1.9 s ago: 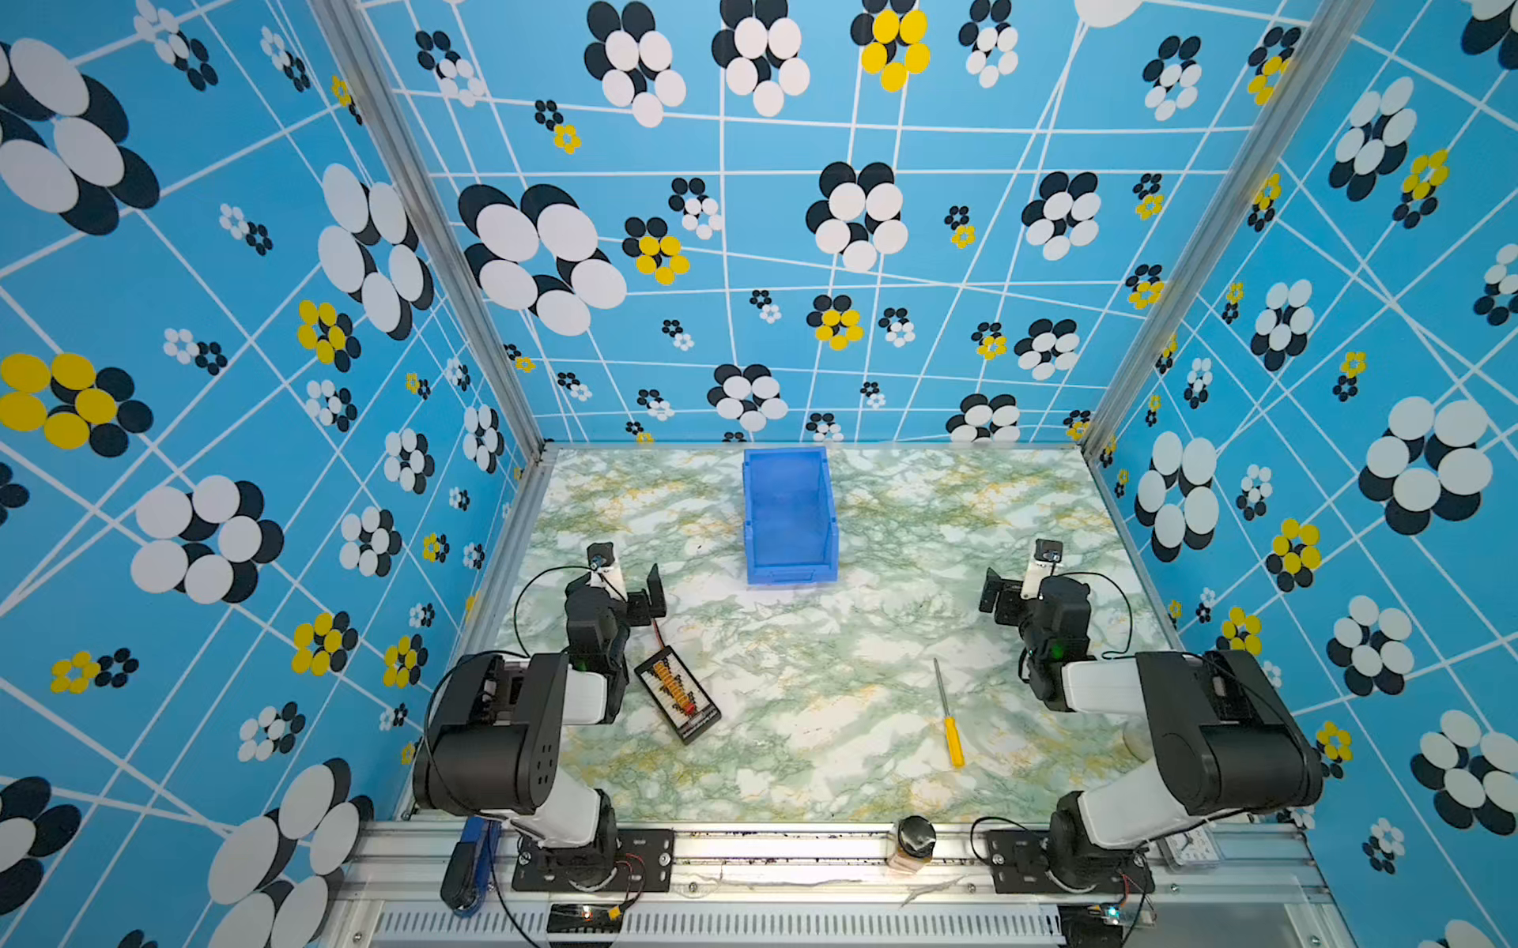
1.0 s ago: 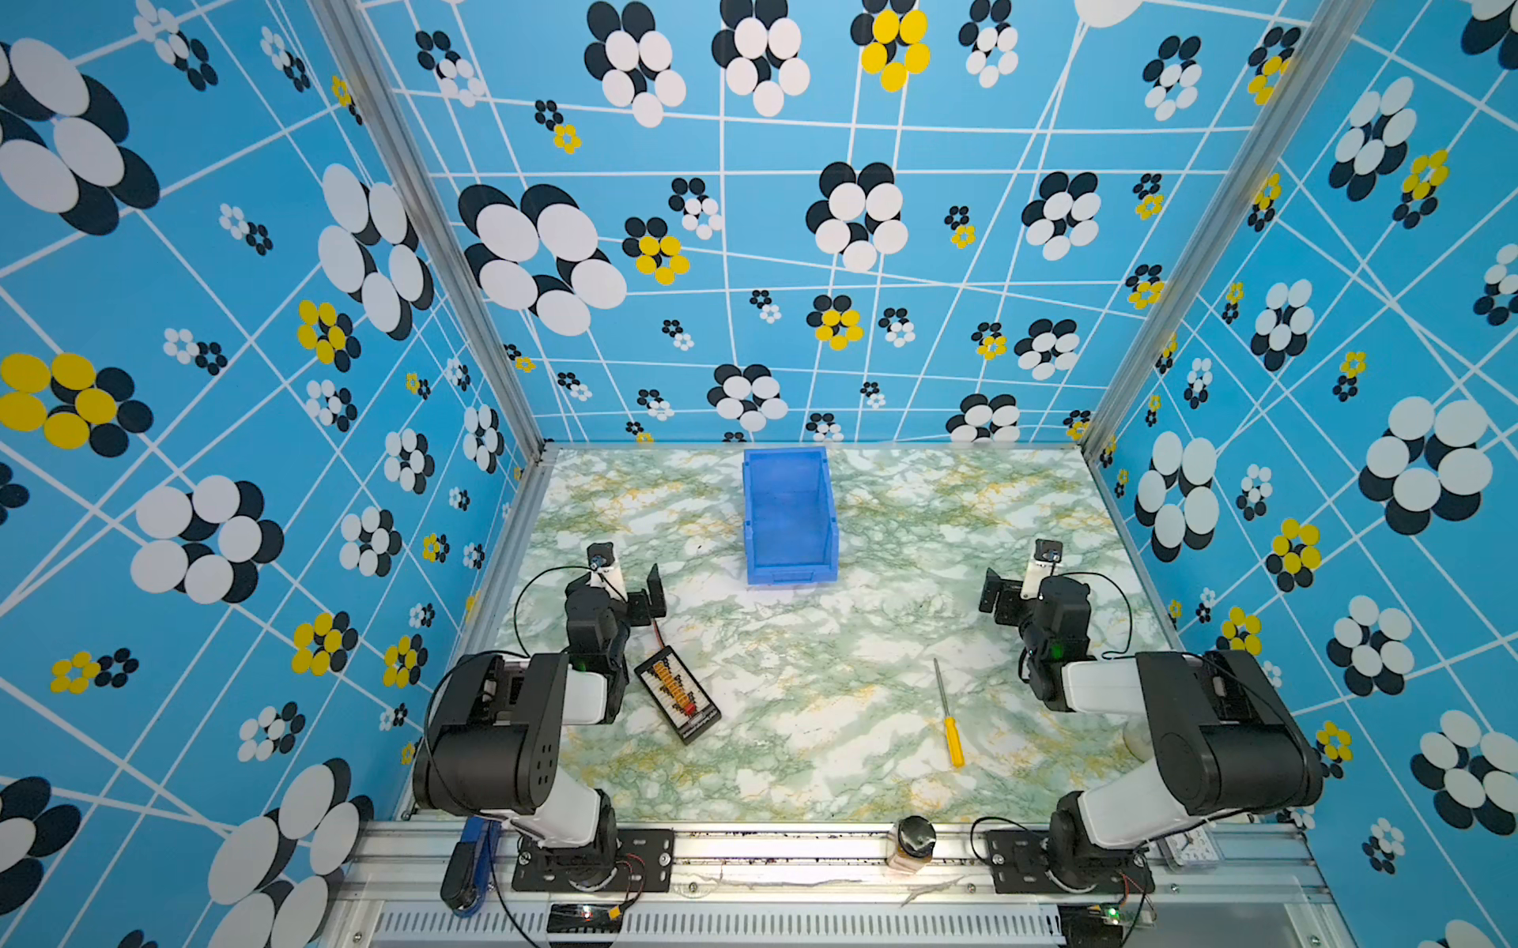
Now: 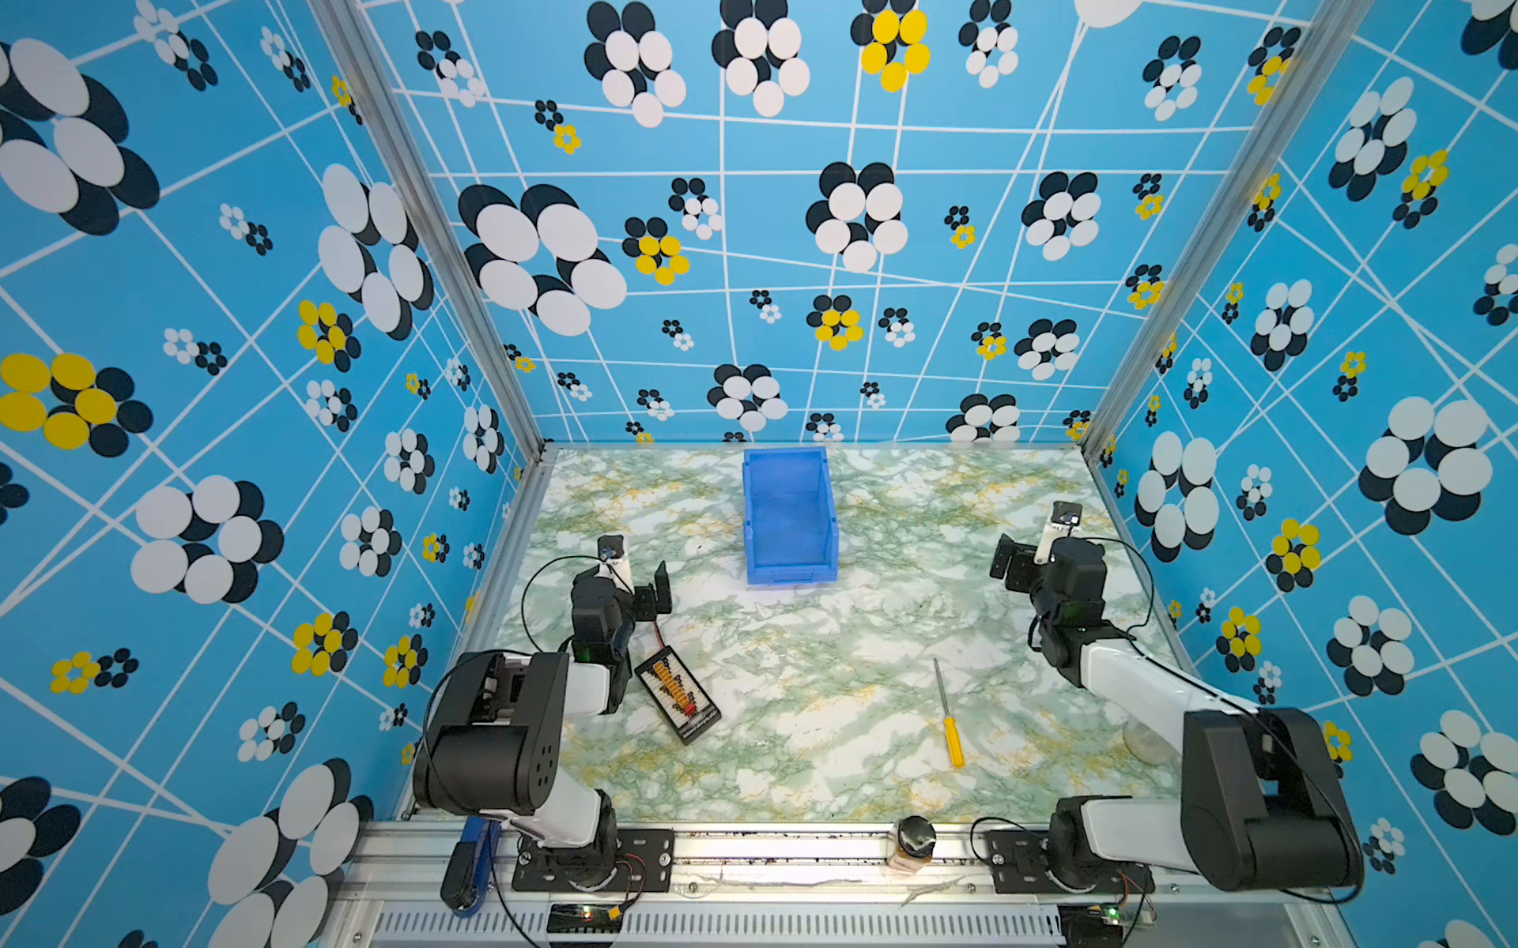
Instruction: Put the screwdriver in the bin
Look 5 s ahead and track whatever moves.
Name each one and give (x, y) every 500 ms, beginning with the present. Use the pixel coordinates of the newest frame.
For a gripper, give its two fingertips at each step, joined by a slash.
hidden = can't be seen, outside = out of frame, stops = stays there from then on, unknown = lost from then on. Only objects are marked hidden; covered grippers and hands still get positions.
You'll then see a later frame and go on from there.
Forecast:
yellow-handled screwdriver: (949, 718) (949, 718) (949, 718) (949, 718) (949, 718) (951, 718) (953, 718) (929, 648) (849, 539) (792, 504) (790, 521)
left gripper: (664, 569)/(617, 571) (667, 543)/(621, 543) (657, 521)/(614, 519) (667, 521)/(626, 512) (689, 533)/(648, 517) (699, 538)/(658, 519) (700, 538)/(659, 519) (698, 536)/(657, 517) (687, 525)/(647, 510) stops
right gripper: (999, 543)/(1044, 552) (982, 595)/(1029, 602) (934, 687)/(987, 690) (937, 723)/(984, 723) (939, 731)/(978, 731) (944, 736)/(970, 736) (949, 737)/(965, 737) (922, 669)/(939, 669) (840, 558)/(857, 558) (783, 520)/(799, 520) (781, 536)/(798, 536)

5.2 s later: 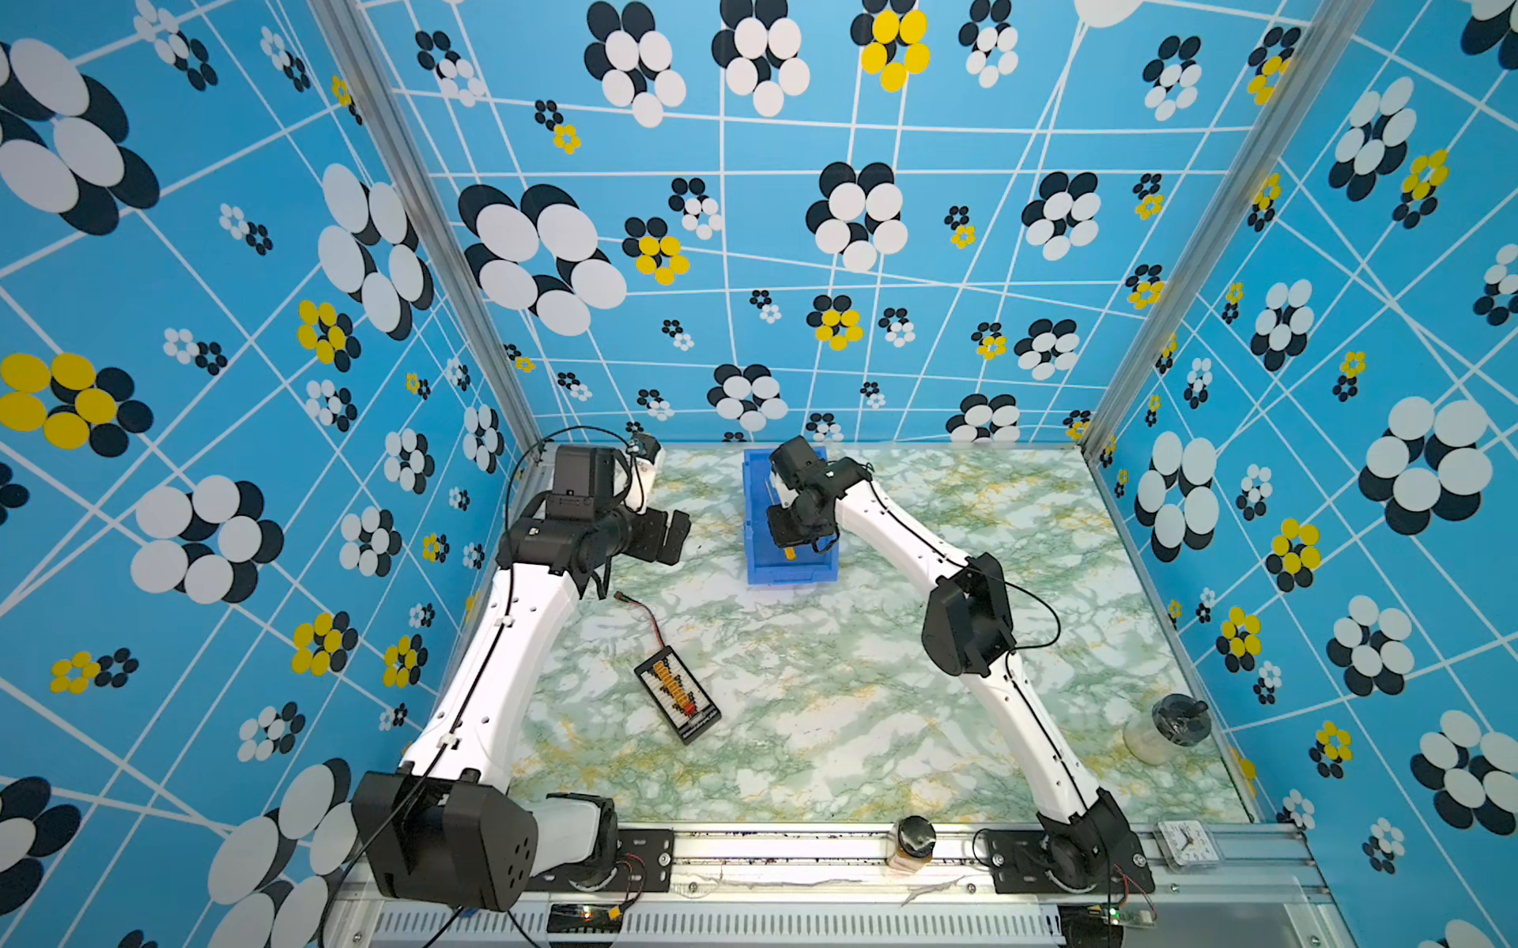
left gripper: (686, 533)/(645, 519) (688, 533)/(648, 519) (688, 533)/(648, 518) (668, 521)/(627, 515) (630, 519)/(588, 525) (629, 548)/(585, 555) (655, 578)/(607, 578) stops
right gripper: (780, 543)/(797, 543) (777, 544)/(799, 544) (778, 527)/(812, 526) (838, 490)/(878, 488) (940, 498)/(983, 504) (989, 534)/(1034, 546) (1013, 555)/(1058, 566) (1008, 571)/(1053, 583) (989, 578)/(1036, 585) stops

